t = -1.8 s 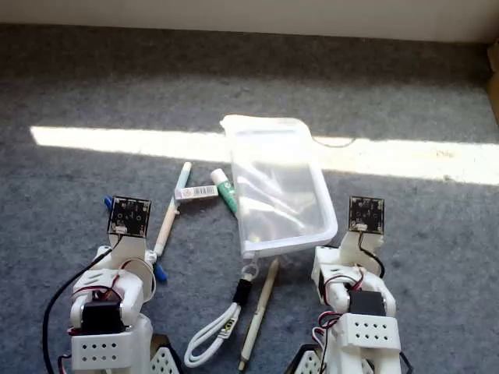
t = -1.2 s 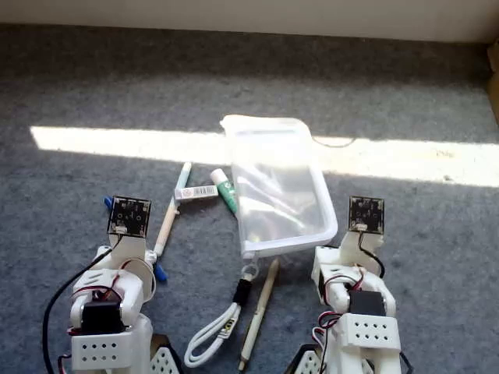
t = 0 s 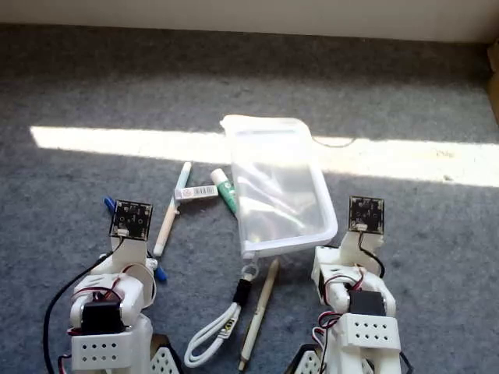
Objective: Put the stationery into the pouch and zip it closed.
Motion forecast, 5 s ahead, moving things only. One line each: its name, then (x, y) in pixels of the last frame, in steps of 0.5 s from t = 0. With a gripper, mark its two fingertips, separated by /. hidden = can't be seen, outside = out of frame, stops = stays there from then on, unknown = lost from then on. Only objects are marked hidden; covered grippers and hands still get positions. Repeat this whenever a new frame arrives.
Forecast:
right gripper: (327, 280)/(337, 281) (328, 274)/(338, 277) (331, 257)/(340, 262) (307, 238)/(324, 244) (260, 256)/(285, 257) (242, 275)/(273, 274) (237, 283)/(266, 282) (236, 286)/(256, 283) (241, 284)/(257, 281) (248, 281)/(261, 278) (251, 280)/(269, 274)

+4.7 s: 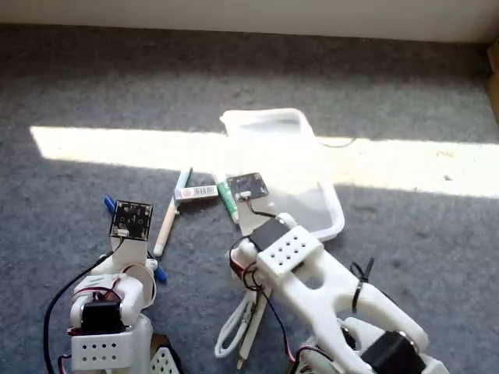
translucent zip pouch with lanyard: (281, 179) (281, 179) (281, 178) (281, 178) (281, 178) (280, 179) (280, 179) (280, 179) (276, 176) (270, 171) (268, 166)
beige pen: (258, 315) (258, 315) (258, 315) (255, 312) (249, 307) (247, 307) (250, 311) (254, 316) (256, 318) stops
left gripper: (125, 290)/(134, 290) (125, 288)/(134, 288) (125, 288)/(134, 288) (125, 288)/(134, 288) (125, 288)/(134, 288) (124, 287)/(133, 287) (123, 287)/(133, 287) (123, 287)/(133, 287) (123, 287)/(133, 287) (123, 272)/(138, 273) (122, 235)/(150, 238)
right gripper: (250, 280)/(262, 277) (252, 280)/(274, 273) (246, 284)/(277, 279) (238, 290)/(266, 284) (235, 289)/(258, 284) (235, 288)/(255, 284) (235, 288)/(254, 283) (239, 285)/(253, 280) (239, 276)/(252, 270) (233, 255)/(246, 248) (234, 225)/(247, 218)

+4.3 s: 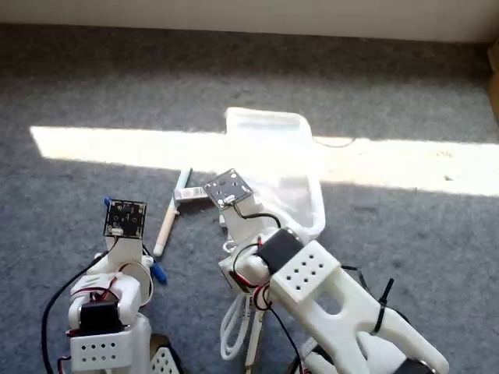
translucent zip pouch with lanyard: (271, 173) (269, 168) (267, 164) (265, 159) (263, 157) (263, 157) (263, 157) (262, 153) (262, 152) (257, 154) (254, 154)
left gripper: (123, 287)/(133, 287) (122, 250)/(145, 252) (121, 213)/(158, 217) (120, 176)/(171, 182) (156, 182)/(203, 192) (171, 182)/(216, 192) (179, 182)/(223, 193) (182, 182)/(221, 191) (188, 178)/(220, 188) (192, 177)/(208, 183) (195, 178)/(202, 181)
right gripper: (233, 266)/(246, 259) (233, 237)/(247, 230) (234, 208)/(248, 201) (234, 178)/(249, 171) (235, 186)/(249, 180) (235, 186)/(249, 180) (235, 189)/(249, 183) (235, 191)/(250, 185) (235, 192)/(250, 186) (238, 194)/(253, 188) (258, 191)/(271, 184)

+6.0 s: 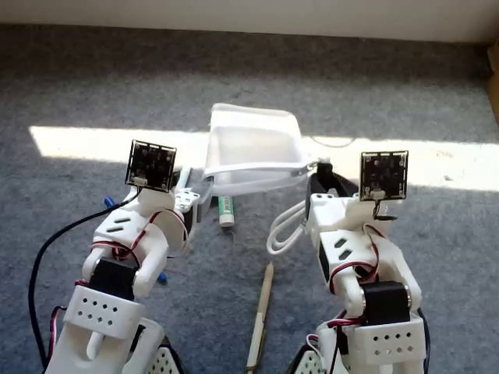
translucent zip pouch with lanyard: (255, 151) (245, 153) (236, 155) (226, 157) (207, 149) (172, 143) (137, 142) (117, 150) (111, 154) stops
left gripper: (204, 177)/(212, 181) (192, 174)/(200, 178) (179, 171)/(187, 175) (166, 168)/(175, 171) (148, 147)/(156, 150) (112, 137)/(121, 139) (78, 143)/(88, 145) (61, 159)/(70, 160) (56, 167)/(66, 167) stops
right gripper: (313, 175)/(327, 171) (312, 179)/(332, 176) (311, 184)/(336, 181) (310, 189)/(341, 186) (313, 188)/(343, 186) (307, 196)/(337, 193) (273, 206)/(304, 200) (235, 204)/(268, 197) (215, 198)/(246, 193) (215, 201)/(244, 197) (221, 204)/(249, 197)

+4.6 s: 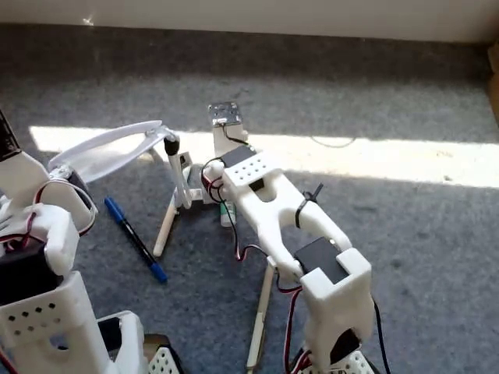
translucent zip pouch with lanyard: (111, 154) (111, 154) (111, 154) (117, 152) (135, 145) (161, 137) (187, 130) (202, 126) (202, 128) stops
green and white glue stick: (227, 198) (233, 199) (245, 208) (254, 214) (260, 210) (270, 198) (280, 186) (278, 166) (249, 136) (222, 102) (209, 82)
left gripper: (56, 167)/(66, 167) (55, 168)/(65, 168) (56, 168)/(65, 168) (61, 163)/(70, 163) (79, 150)/(88, 151) (104, 133)/(113, 135) (130, 116)/(138, 119) (144, 108)/(153, 111) (143, 112)/(152, 115) (143, 115)/(151, 118) (143, 117)/(151, 120)
right gripper: (215, 203)/(244, 199) (223, 204)/(250, 196) (235, 211)/(257, 204) (244, 215)/(262, 208) (250, 210)/(269, 204) (260, 200)/(280, 196) (270, 191)/(291, 187) (266, 173)/(288, 170) (235, 141)/(260, 137) (205, 106)/(234, 103) (190, 85)/(222, 82)

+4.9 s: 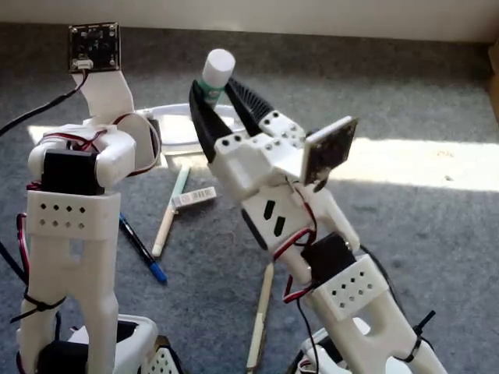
translucent zip pouch with lanyard: (200, 130) (200, 131) (202, 134) (204, 139) (206, 144) (207, 148) (206, 145) (205, 143) (202, 139) (187, 130) (171, 124)
green and white glue stick: (215, 78) (186, 100) (184, 107) (193, 115) (201, 124) (208, 132) (210, 137) (211, 143) (203, 144) (184, 131) (175, 116)
left gripper: (143, 117)/(151, 120) (143, 117)/(151, 120) (145, 120)/(154, 123) (147, 121)/(156, 124) (149, 122)/(157, 125) (150, 122)/(159, 126) (148, 122)/(157, 125) (147, 121)/(155, 124) (144, 120)/(153, 123) (128, 118)/(137, 121) (108, 116)/(117, 119)
right gripper: (195, 81)/(228, 79) (171, 100)/(201, 93) (170, 108)/(196, 102) (179, 116)/(204, 109) (188, 125)/(212, 117) (196, 132)/(219, 121) (196, 131)/(223, 117) (197, 131)/(226, 113) (199, 134)/(234, 111) (206, 139)/(249, 117) (226, 168)/(269, 150)

